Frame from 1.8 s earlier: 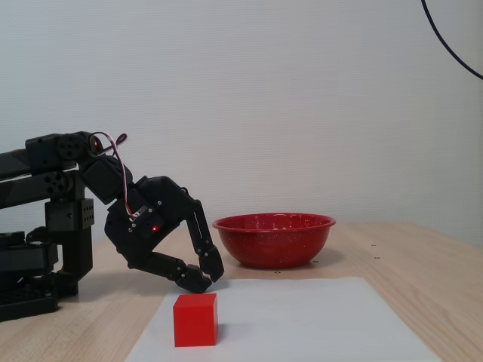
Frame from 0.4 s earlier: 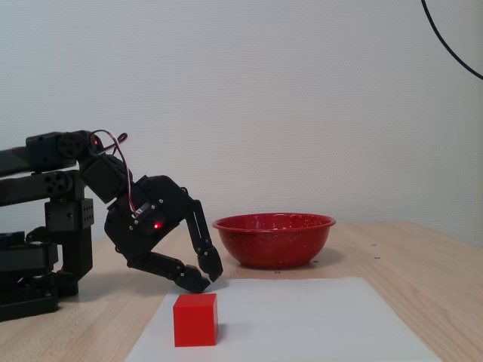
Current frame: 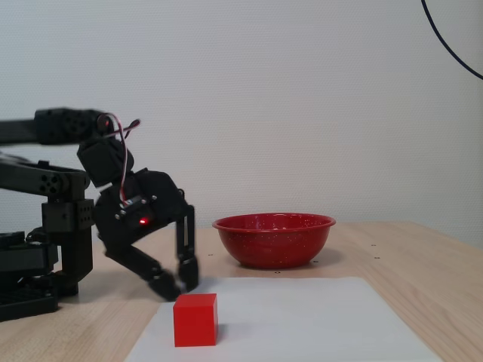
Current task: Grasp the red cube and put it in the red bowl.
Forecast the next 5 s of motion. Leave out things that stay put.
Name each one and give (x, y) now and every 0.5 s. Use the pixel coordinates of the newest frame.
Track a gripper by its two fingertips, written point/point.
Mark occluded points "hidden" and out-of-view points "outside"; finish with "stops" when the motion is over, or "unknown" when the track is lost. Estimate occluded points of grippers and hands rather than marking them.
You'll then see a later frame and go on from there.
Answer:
red cube: (195, 320) (195, 320) (195, 320) (195, 320) (195, 320) (195, 320) (195, 320) (195, 320) (199, 320) (205, 294) (220, 256)
black robot gripper: (175, 298)/(187, 291) (168, 266)/(180, 261) (167, 244)/(178, 242) (166, 249)/(195, 245) (154, 274)/(228, 262) (149, 302)/(250, 284) (153, 321)/(255, 303) (159, 334)/(255, 319) (173, 342)/(248, 328) (178, 314)/(240, 306) (195, 274)/(246, 267)

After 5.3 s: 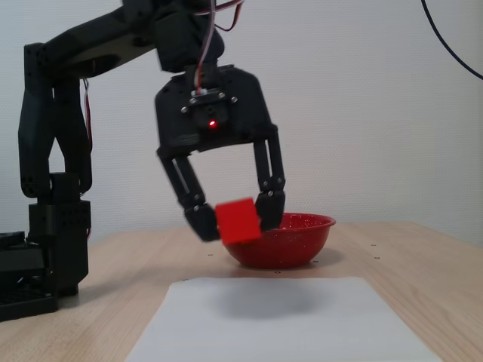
red cube: (238, 221) (264, 183) (266, 183) (269, 183) (282, 239) hidden hidden hidden hidden hidden hidden
black robot gripper: (214, 238)/(264, 228) (248, 198)/(286, 188) (253, 198)/(286, 185) (259, 198)/(285, 183) (254, 211)/(280, 193) (264, 201)/(277, 192) (273, 190)/(280, 186) (280, 182)/(288, 177) (259, 210)/(268, 203) (251, 240)/(260, 230) (246, 264)/(255, 252)

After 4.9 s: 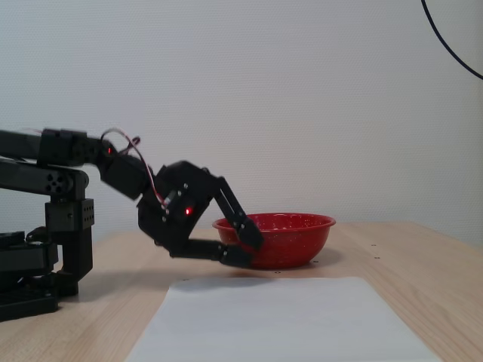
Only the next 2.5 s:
black robot gripper: (249, 262)/(258, 249) (235, 273)/(243, 262) (211, 287)/(219, 280) stops

